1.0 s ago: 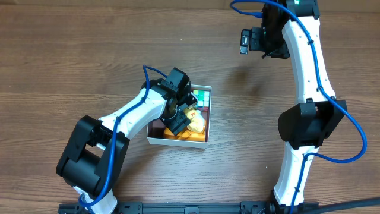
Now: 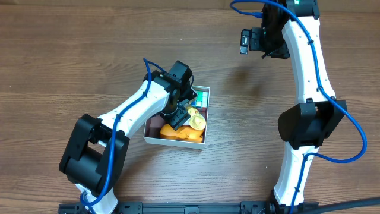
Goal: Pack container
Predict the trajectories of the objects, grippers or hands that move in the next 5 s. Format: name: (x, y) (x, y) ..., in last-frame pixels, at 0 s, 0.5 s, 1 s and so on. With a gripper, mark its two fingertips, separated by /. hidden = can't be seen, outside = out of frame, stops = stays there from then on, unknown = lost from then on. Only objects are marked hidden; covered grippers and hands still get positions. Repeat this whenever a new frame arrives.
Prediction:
robot's left gripper: (166, 111)/(180, 125) (167, 107)/(181, 121) (166, 109)/(180, 122) (172, 91)/(188, 105) (172, 67)/(198, 83) (126, 48)/(159, 44) (107, 52)/(139, 44) (97, 41)/(132, 32) (47, 42)/(91, 33) (80, 117)/(112, 111) (93, 138)/(122, 133)

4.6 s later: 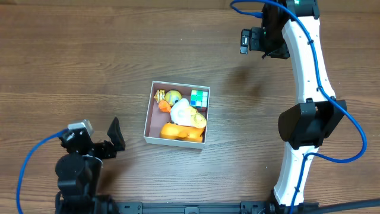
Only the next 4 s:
robot's left gripper: (84, 123)/(116, 118) (93, 139)/(122, 133) stops
robot's right gripper: (242, 53)/(270, 56) (242, 53)/(270, 56) (242, 53)/(270, 56) (242, 53)/(270, 56) (243, 39)/(274, 43) (268, 44)/(304, 45) (263, 102)/(296, 97) (252, 124)/(282, 118) (245, 130)/(272, 123)

